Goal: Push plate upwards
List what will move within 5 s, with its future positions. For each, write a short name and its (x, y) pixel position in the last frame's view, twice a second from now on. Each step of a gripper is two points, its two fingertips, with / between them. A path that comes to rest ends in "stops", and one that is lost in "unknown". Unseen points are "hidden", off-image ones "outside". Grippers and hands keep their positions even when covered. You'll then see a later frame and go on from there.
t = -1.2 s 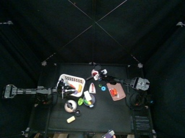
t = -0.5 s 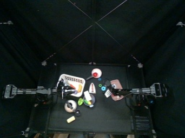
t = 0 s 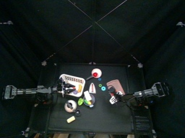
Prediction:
pink rectangular plate: (116, 90) (116, 90) (116, 90) (116, 90) (116, 90) (116, 90) (115, 93) (113, 97) (108, 101) (104, 104) (104, 104)
red toy sausage: (112, 93) (112, 93) (112, 93) (112, 93) (112, 93) (113, 93) (113, 96) (114, 98) (110, 102) (105, 105) hidden
orange toy food piece: (115, 92) (115, 92) (115, 92) hidden hidden hidden hidden (116, 99) (112, 102) (108, 105) (107, 106)
left gripper: (75, 86)/(75, 89) (76, 84)/(76, 87) (76, 82)/(76, 85) (76, 81)/(76, 84) (76, 81)/(76, 84) (75, 81)/(76, 84) (75, 81)/(76, 84) (75, 81)/(76, 84) (74, 80)/(75, 84) stops
right gripper: (112, 98)/(115, 94) (112, 97)/(116, 93) (113, 96)/(117, 93) (113, 96)/(117, 93) (113, 97)/(117, 93) (113, 97)/(117, 94) (112, 99)/(115, 96) (111, 102)/(114, 98) (106, 106)/(109, 102) (102, 108)/(105, 105) (102, 109)/(105, 105)

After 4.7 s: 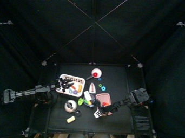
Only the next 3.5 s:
red toy sausage: (104, 105) hidden hidden hidden hidden (99, 103) stops
right gripper: (101, 109)/(105, 105) (102, 109)/(105, 105) (102, 109)/(105, 105) (102, 109)/(106, 105) (102, 109)/(105, 106) (102, 108)/(105, 104) (105, 106)/(108, 102) (108, 104)/(111, 101)

